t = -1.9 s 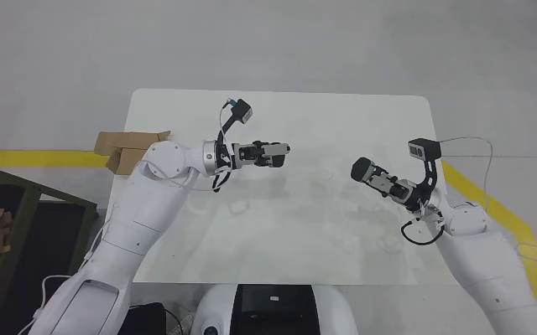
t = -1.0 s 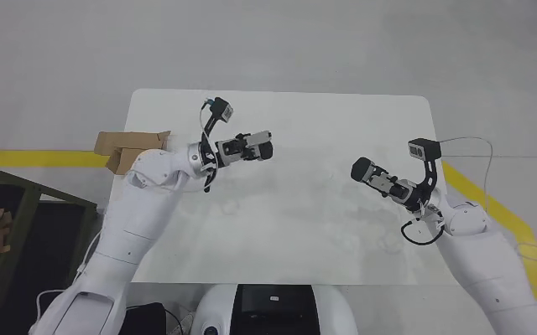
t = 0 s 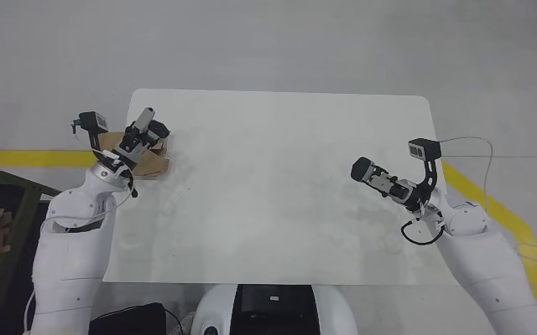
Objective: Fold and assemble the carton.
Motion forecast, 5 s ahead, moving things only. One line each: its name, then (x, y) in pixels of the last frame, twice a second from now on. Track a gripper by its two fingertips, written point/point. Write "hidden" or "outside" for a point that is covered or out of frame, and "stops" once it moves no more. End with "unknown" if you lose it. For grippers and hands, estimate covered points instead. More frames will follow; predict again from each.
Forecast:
brown cardboard carton: (135, 152) (135, 152) (135, 152) (135, 152) (135, 152) (135, 152) (135, 152) (135, 152) (130, 130) (135, 96) (186, 68)
robot's left gripper: (162, 125)/(150, 110) (162, 125)/(149, 110) (147, 122)/(131, 104) (78, 120)/(37, 97) (37, 145)/outside (74, 166)/(49, 134) (108, 164)/(94, 133) (113, 156)/(104, 133) (94, 125)/(94, 124) (89, 69)/(89, 69) (147, 32)/(147, 31)

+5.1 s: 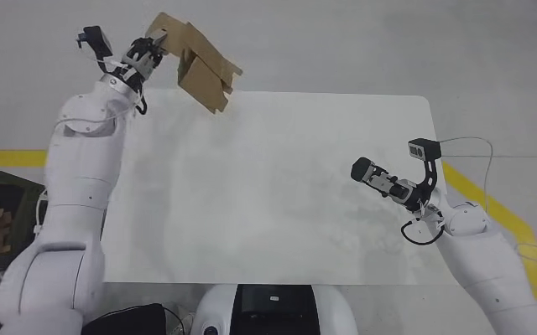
brown cardboard carton: (196, 62) (265, 109) (284, 152) (284, 155) (284, 158) (289, 180) (298, 196) (301, 202) (300, 204) (300, 202) (302, 198)
robot's left gripper: (166, 31)/(166, 30) (246, 73)/(246, 73) (275, 117)/(275, 117) (277, 122)/(277, 122) (277, 122)/(277, 122) (288, 144)/(288, 144) (309, 160)/(309, 160) (311, 160)/(311, 160) (308, 161)/(308, 161) (307, 162)/(312, 161) (293, 150)/(305, 145)
robot's right gripper: (373, 181)/(352, 165) (373, 181)/(352, 165) (373, 181)/(352, 165) (373, 181)/(352, 165) (372, 182)/(351, 165) (348, 204)/(336, 184) (328, 212)/(317, 189) (317, 212)/(309, 195) (315, 205)/(311, 197) (314, 198)/(314, 198) (316, 196)/(316, 196)

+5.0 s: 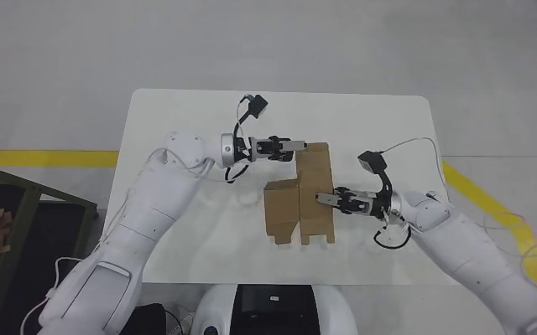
brown cardboard carton: (302, 198) (323, 174) (331, 161) (331, 161) (328, 155) (330, 137) (328, 137) (327, 136) (324, 139) (317, 150) (313, 167)
robot's left gripper: (293, 150)/(305, 145) (275, 133)/(284, 122) (276, 136)/(288, 126) (276, 136)/(288, 127) (273, 134)/(281, 121) (275, 138)/(281, 121) (285, 143)/(292, 124) (295, 140)/(301, 126) (300, 132)/(300, 132) (284, 126)/(285, 125) (288, 157)/(288, 157)
robot's right gripper: (316, 196)/(316, 196) (338, 175)/(338, 175) (348, 162)/(347, 162) (348, 162)/(347, 162) (343, 156)/(342, 156) (344, 142)/(343, 143) (340, 142)/(339, 143) (338, 142)/(338, 142) (340, 139)/(335, 145) (369, 147)/(359, 155) (368, 171)/(371, 173)

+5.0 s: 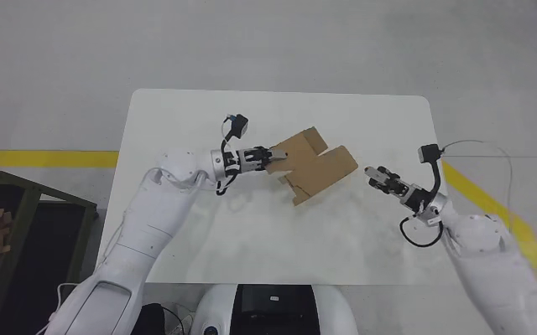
brown cardboard carton: (313, 165) (320, 199) (324, 205) (320, 205) (321, 205) (322, 205) (323, 202) (324, 199) (324, 199) (321, 200) (320, 202)
robot's left gripper: (287, 155)/(287, 154) (301, 184)/(301, 184) (304, 187)/(304, 187) (295, 184)/(295, 184) (299, 186)/(299, 186) (300, 187)/(300, 187) (297, 187)/(300, 185) (288, 185)/(293, 172) (288, 183)/(293, 173) (290, 178)/(296, 164) (289, 182)/(298, 167)
robot's right gripper: (367, 170)/(370, 172) (364, 194)/(361, 192) (365, 192)/(355, 193) (369, 198)/(357, 200) (352, 212)/(342, 212) (347, 212)/(342, 211) (345, 211)/(344, 211) (347, 206)/(347, 206) (347, 207)/(347, 207) (345, 209)/(344, 209) (344, 210)/(344, 210)

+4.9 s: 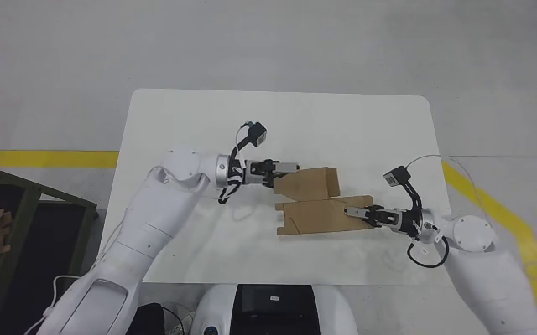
brown cardboard carton: (320, 202) (320, 202) (320, 202) (320, 202) (320, 200) (320, 198) (307, 204) (310, 210) (310, 210) (314, 209) (324, 207)
robot's left gripper: (289, 181)/(297, 167) (290, 185)/(300, 175) (290, 184)/(298, 178) (291, 185)/(297, 181) (295, 186)/(295, 185) (295, 185)/(295, 185) (299, 196)/(299, 196) (303, 204)/(303, 204) stops
robot's right gripper: (344, 210)/(344, 210) (345, 210)/(345, 210) (345, 210)/(345, 210) (345, 210)/(345, 210) (345, 208)/(345, 209) (369, 197)/(361, 200) (362, 223)/(341, 211) (346, 220)/(329, 207) (345, 210)/(326, 205) (345, 201)/(318, 205) (363, 192)/(326, 199)

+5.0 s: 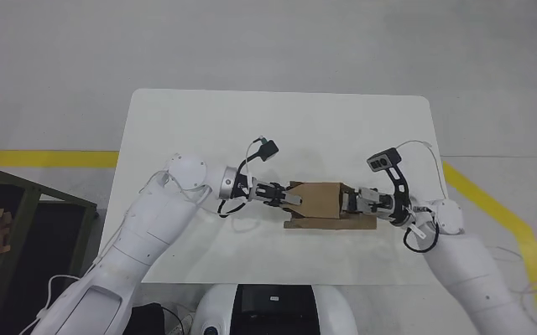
brown cardboard carton: (324, 207) (325, 208) (324, 208) (324, 208) (323, 210) (323, 211) (322, 212) (321, 214) (326, 210) (323, 215) (317, 223)
robot's left gripper: (302, 202)/(302, 202) (304, 201)/(304, 201) (304, 202)/(304, 202) (304, 204)/(305, 203) (297, 201)/(295, 198) (307, 194)/(304, 186) (315, 200)/(317, 196) (317, 202)/(327, 204) (312, 192)/(313, 191) (298, 185)/(299, 180) (301, 188)/(302, 183)
robot's right gripper: (363, 192)/(326, 199) (346, 201)/(321, 203) (329, 199)/(323, 198) (325, 199)/(325, 199) (325, 201)/(325, 200) (322, 203)/(322, 203) (323, 203)/(323, 203) (322, 204)/(321, 204) (328, 200)/(327, 200) (329, 205)/(329, 205) (318, 218)/(317, 218)

